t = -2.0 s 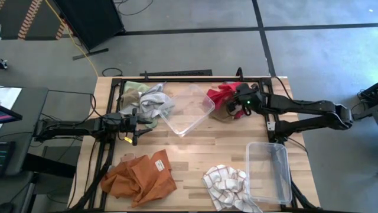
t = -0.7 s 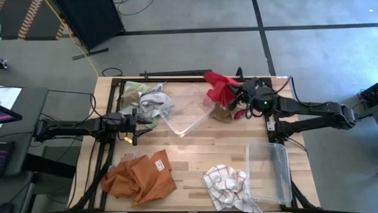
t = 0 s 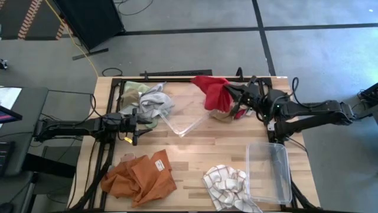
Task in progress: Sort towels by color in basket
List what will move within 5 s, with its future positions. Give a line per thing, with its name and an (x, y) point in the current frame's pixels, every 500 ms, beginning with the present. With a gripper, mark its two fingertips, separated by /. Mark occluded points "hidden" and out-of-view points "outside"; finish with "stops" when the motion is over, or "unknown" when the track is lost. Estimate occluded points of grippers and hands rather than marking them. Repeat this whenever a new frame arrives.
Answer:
red towel: (215, 92) (212, 93) (198, 93) (190, 96) (190, 100) (190, 103) (191, 104) (189, 108) (187, 112) stops
robot's right gripper: (224, 85)/(224, 85) (222, 84)/(223, 84) (205, 82)/(205, 82) (194, 89)/(194, 88) (195, 92)/(195, 92) (196, 96)/(196, 96) (196, 97)/(196, 96) (190, 100)/(190, 100) (188, 105)/(189, 105) (186, 107)/(186, 107) (187, 109)/(188, 107)

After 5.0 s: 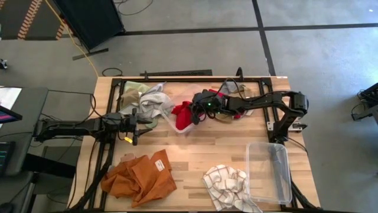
robot's left gripper: (152, 123)/(152, 129) (152, 123)/(152, 129) (152, 123)/(152, 129) (152, 123)/(152, 129) (152, 123)/(152, 129) (151, 119)/(152, 125) (152, 118)/(153, 123) (152, 120)/(153, 125) (153, 127)/(151, 132) (148, 154)/(143, 160) (155, 178)/(148, 187)
robot's right gripper: (187, 109)/(188, 107) (185, 114)/(188, 109) (186, 111)/(188, 107) (188, 110)/(190, 106) (195, 131)/(195, 126) (203, 154)/(202, 146) (210, 166)/(208, 158) (211, 166)/(209, 158) (211, 166)/(210, 158) (209, 160)/(208, 152) (208, 159)/(207, 151)

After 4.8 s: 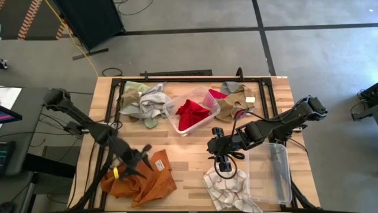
orange towel with white tag: (151, 177) (151, 177) (152, 176) (152, 170) (156, 168) (164, 151) (174, 131) (182, 114) (185, 106) (188, 103) (189, 112)
orange towel: (126, 179) (126, 179) (126, 179) (125, 179) (126, 179) (129, 177) (133, 175) (135, 174) stops
robot's left gripper: (153, 172)/(147, 179) (154, 189)/(148, 200) (158, 187)/(156, 198) (158, 181)/(157, 184) (163, 177)/(163, 177) (164, 147)/(164, 147) (166, 121)/(166, 121) (180, 88)/(180, 88) (185, 70)/(185, 70) (191, 89)/(191, 89) (194, 105)/(194, 105)
robot's right gripper: (208, 159)/(207, 151) (209, 159)/(207, 151) (210, 164)/(208, 156) (211, 165)/(208, 157) (211, 165)/(208, 157) (215, 170)/(213, 162) stops

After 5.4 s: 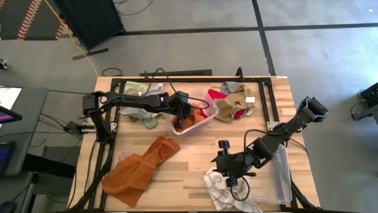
red towel: (190, 115) (182, 118) stops
clear plastic bin: (190, 111) (181, 114) stops
orange towel with white tag: (186, 115) (179, 119) stops
orange towel: (137, 172) (137, 172) (137, 172) (137, 172) (137, 172) (137, 172) (137, 172) (139, 171) (141, 170) (145, 169) (155, 164)
robot's left gripper: (192, 113)/(192, 113) (185, 121)/(185, 121) (188, 117)/(185, 125) (183, 113)/(179, 123) (160, 124)/(155, 135) (150, 151)/(146, 162) (145, 157)/(144, 167) (146, 161)/(145, 164) (148, 164)/(148, 164) (152, 160)/(152, 160) (159, 157)/(159, 157)
robot's right gripper: (213, 170)/(211, 162) (209, 166)/(208, 158) (208, 165)/(207, 157) (208, 165)/(207, 157) (206, 167)/(205, 158) (204, 167)/(203, 158) (203, 164)/(202, 156) (203, 163)/(201, 155) (203, 163)/(201, 155) (203, 163)/(202, 155) (196, 164)/(194, 153)

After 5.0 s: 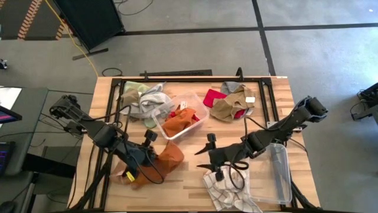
orange towel: (155, 164) (172, 153) (175, 146) (175, 144) (174, 143) (178, 124) (178, 119) (177, 117) (176, 119) stops
robot's left gripper: (159, 157)/(159, 157) (169, 148)/(169, 148) (176, 149)/(176, 149) (178, 156)/(178, 156) (170, 155)/(170, 155) (169, 132)/(168, 137) (169, 133)/(167, 140) (161, 157)/(158, 163) (156, 163)/(152, 170) stops
robot's right gripper: (196, 164)/(194, 153) (182, 161)/(181, 147) (173, 152)/(174, 137) (165, 145)/(167, 133) (169, 131)/(169, 130) (180, 112)/(180, 112) (184, 104)/(184, 103) (179, 107)/(180, 106) (173, 113)/(174, 112) (175, 116)/(175, 112) (178, 116)/(179, 108)

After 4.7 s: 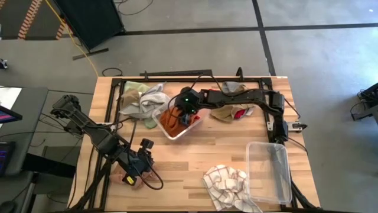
dusty pink towel: (132, 170) (132, 170) (132, 170) (132, 170) (132, 170) (132, 170) (136, 170) (144, 170) (152, 170) (159, 167) (167, 162)
robot's left gripper: (153, 163)/(150, 170) (153, 163)/(150, 170) (153, 163)/(150, 169) (153, 162)/(150, 169) (145, 166)/(143, 172) (139, 166)/(136, 172) (139, 165)/(135, 177) (141, 168)/(140, 172) (147, 172)/(147, 172) (155, 170)/(154, 170) (162, 161)/(162, 162)
robot's right gripper: (175, 116)/(177, 110) (179, 116)/(180, 108) (182, 114)/(183, 106) (172, 120)/(172, 114) (173, 121)/(174, 116) (176, 118)/(176, 111) (192, 127)/(190, 115) (204, 137)/(201, 125) (213, 147)/(210, 136) (222, 156)/(219, 144) (227, 165)/(225, 153)

